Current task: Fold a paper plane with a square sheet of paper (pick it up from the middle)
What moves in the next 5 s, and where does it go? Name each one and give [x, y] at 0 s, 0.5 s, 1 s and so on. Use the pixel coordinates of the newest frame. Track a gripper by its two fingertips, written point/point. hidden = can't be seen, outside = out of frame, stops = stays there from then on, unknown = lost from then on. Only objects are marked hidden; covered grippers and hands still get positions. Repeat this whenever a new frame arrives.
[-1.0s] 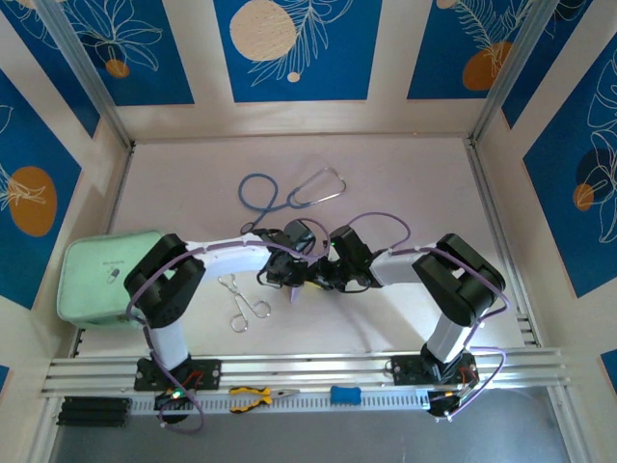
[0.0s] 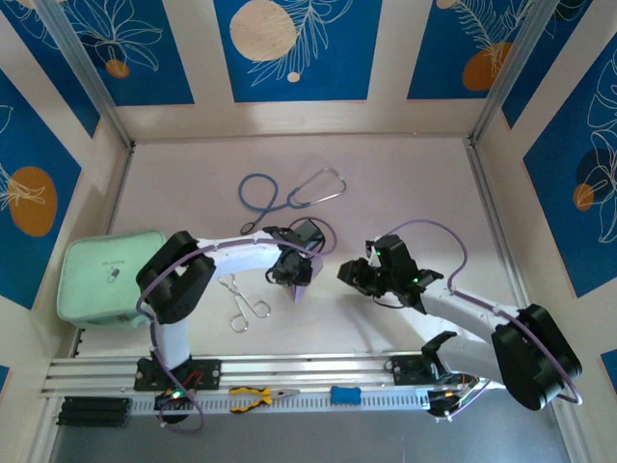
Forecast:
robot's left gripper: [293, 281]/[301, 282] [293, 281]/[304, 282] [291, 283]/[303, 282] [290, 280]/[303, 279] [286, 267]/[302, 265] [259, 253]/[274, 251] [275, 258]/[286, 255] [285, 258]/[287, 258] [281, 259]/[284, 257] [279, 262]/[281, 261] [271, 261]/[280, 257]
robot's right gripper: [340, 274]/[347, 278] [347, 281]/[355, 286] [349, 281]/[356, 286] [349, 281]/[356, 285] [351, 276]/[359, 281] [350, 269]/[359, 273] [349, 272]/[358, 277] [348, 273]/[357, 278] [348, 273]/[357, 277] [349, 272]/[358, 277] [353, 269]/[363, 274]

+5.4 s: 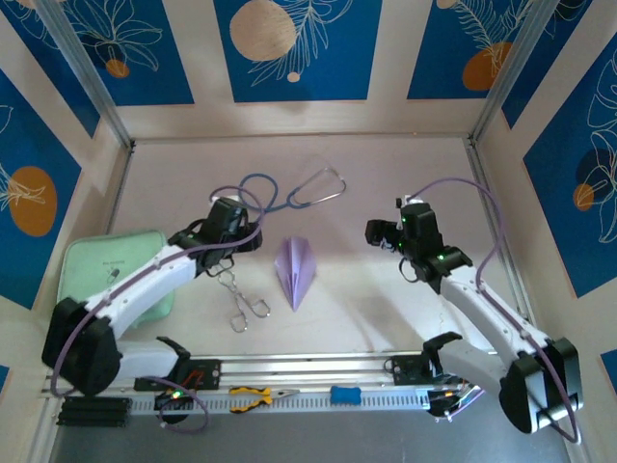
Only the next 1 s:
robot's left gripper: [230, 236]/[253, 233] [177, 229]/[212, 231] [178, 222]/[212, 223]
robot's right gripper: [375, 226]/[403, 229] [389, 223]/[415, 221] [389, 219]/[420, 217]

